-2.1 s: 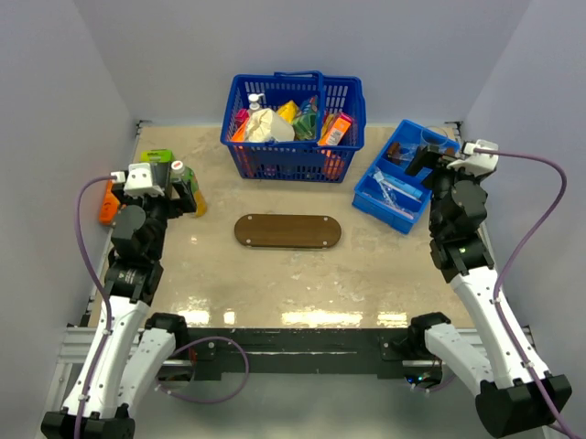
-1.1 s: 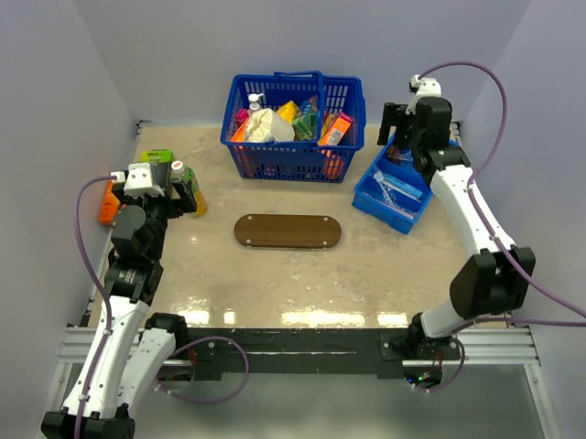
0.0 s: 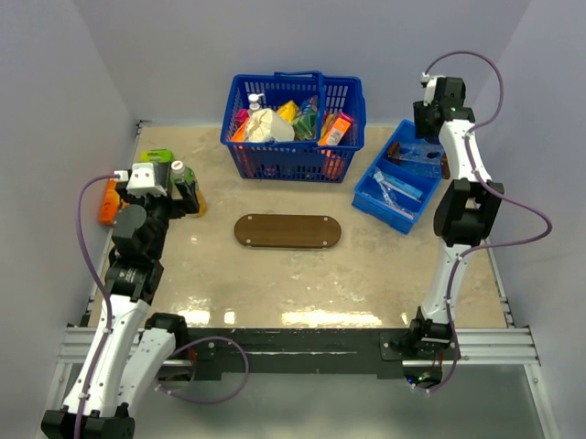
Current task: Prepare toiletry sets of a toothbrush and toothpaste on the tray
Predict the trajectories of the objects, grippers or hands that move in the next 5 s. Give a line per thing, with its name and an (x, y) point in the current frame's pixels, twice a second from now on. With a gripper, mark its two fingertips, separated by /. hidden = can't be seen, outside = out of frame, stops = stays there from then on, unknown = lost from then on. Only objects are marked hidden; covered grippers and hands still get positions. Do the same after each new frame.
clear glass cup: (429, 146) (429, 146) (429, 146) (429, 146) (430, 143) (431, 136) (411, 137) (373, 166) (345, 200) (322, 212) (299, 223)
robot's right gripper: (420, 134)/(435, 132) (419, 139)/(430, 137) (418, 141)/(425, 140) (421, 140)/(421, 140) (423, 138)/(424, 138) (432, 121)/(432, 121) (403, 103)/(403, 103) (373, 154)/(374, 154) (325, 197)/(326, 197) (288, 214)/(289, 214) (284, 214)/(284, 213)

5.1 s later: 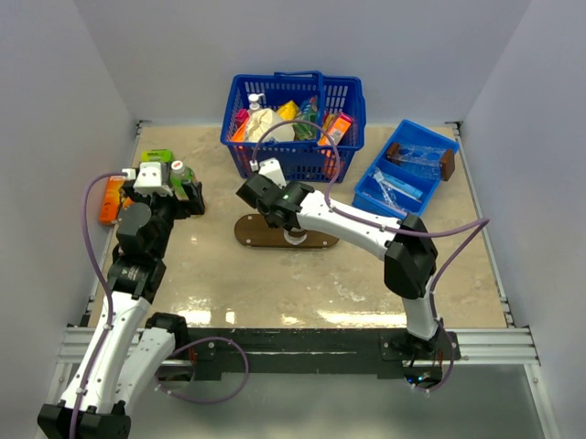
clear glass cup: (296, 225) (295, 225) (299, 220) (299, 219) (299, 219) (299, 219) (299, 219) (298, 220) (296, 222) (285, 220) (265, 213)
robot's left gripper: (163, 183)/(199, 182) (164, 183)/(200, 182) (165, 183)/(201, 183) (166, 184)/(202, 184) (182, 185)/(212, 185) (251, 207)/(280, 206) (266, 208)/(288, 206) (276, 215)/(290, 214) (285, 215)/(286, 215) (274, 207)/(275, 208) (254, 201)/(254, 202)
robot's right gripper: (284, 214)/(284, 214) (283, 213)/(284, 213) (282, 213)/(288, 211) (269, 216)/(292, 209) (313, 185)/(340, 183) (346, 171)/(373, 170) (348, 179)/(376, 177) (349, 180)/(376, 178) (350, 180)/(377, 178) stops

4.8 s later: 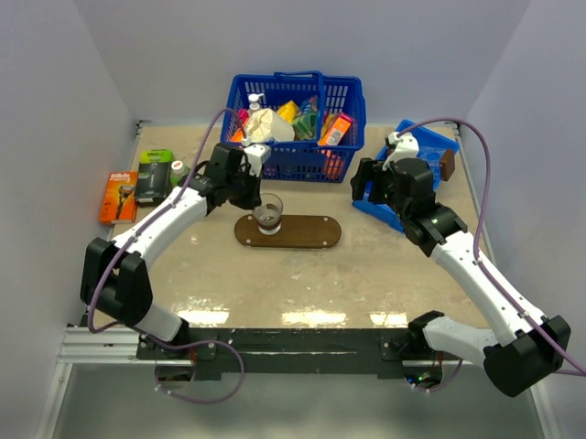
clear glass cup: (268, 213) (259, 214) (250, 215) (248, 216) stops
robot's left gripper: (259, 202)/(260, 202) (246, 207)/(247, 207) (239, 203)/(240, 204) (239, 204)/(240, 204) (239, 208)/(240, 209) (239, 209)/(240, 209) (236, 204)/(244, 207) (232, 201)/(248, 207) (229, 195)/(244, 201) (218, 153)/(244, 162) (215, 163)/(242, 170)
robot's right gripper: (352, 180)/(380, 179) (354, 179)/(382, 178) (354, 180)/(382, 179) (354, 180)/(382, 179) (354, 180)/(382, 179) (353, 180)/(382, 179) (353, 180)/(382, 179) (353, 181)/(382, 179) (353, 181)/(382, 179) (366, 169)/(398, 169) (433, 146)/(465, 154)

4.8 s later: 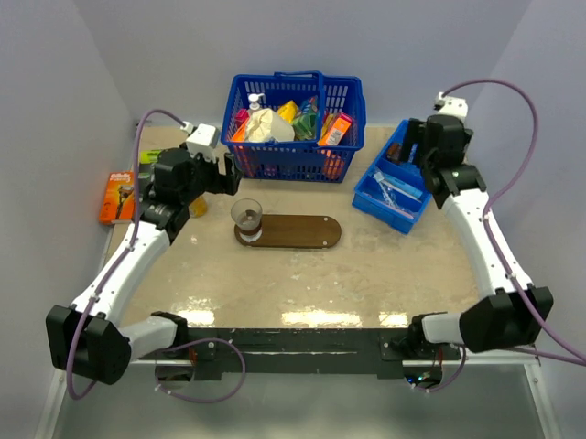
clear toothbrush holder with wooden ends: (420, 160) (420, 160) (420, 160) (420, 160) (420, 160) (420, 160) (421, 159) (423, 157) (431, 144) (414, 145) (379, 161)
robot's right gripper: (412, 148)/(445, 154) (427, 152)/(456, 157) (435, 155)/(462, 159) (435, 159)/(460, 163) (438, 159)/(455, 163) (442, 158)/(453, 161) (442, 158)/(454, 160) (445, 155)/(456, 157) (456, 141)/(469, 144) (444, 143)/(457, 147) (395, 157)/(407, 160)

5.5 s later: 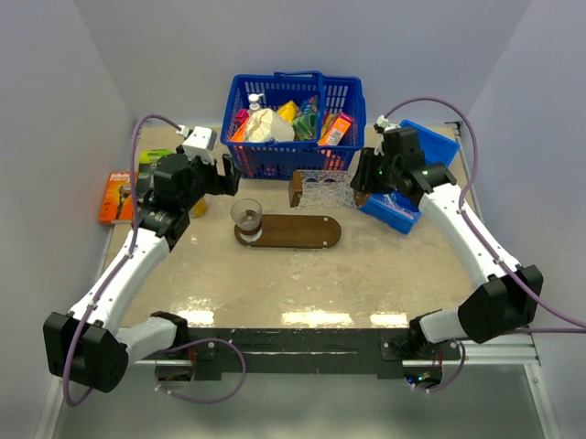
clear toothbrush holder with wooden ends: (330, 189) (316, 212) (309, 217) (305, 223) (302, 228) stops
robot's right gripper: (354, 184)/(365, 185) (340, 207)/(351, 209) (331, 213)/(342, 215) (328, 219)/(340, 220) (327, 221)/(339, 222) (324, 223)/(335, 224) stops

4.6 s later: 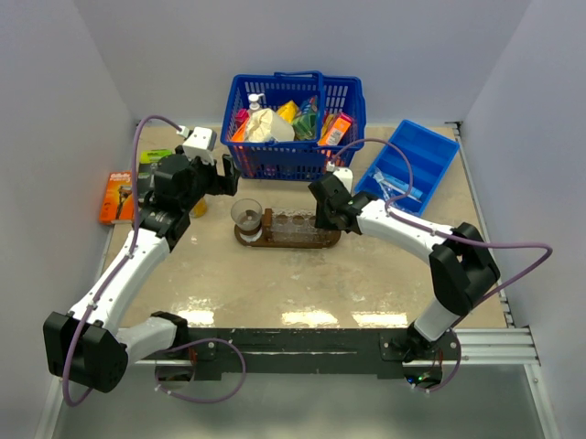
robot's right gripper: (322, 221)/(333, 222) (322, 221)/(333, 222) (322, 221)/(334, 221) (320, 220)/(337, 221) (319, 219)/(337, 220) (319, 211)/(338, 212) (339, 183)/(359, 185) (397, 162)/(415, 166) (408, 171)/(422, 172) (403, 178)/(416, 178) (392, 185)/(407, 183)

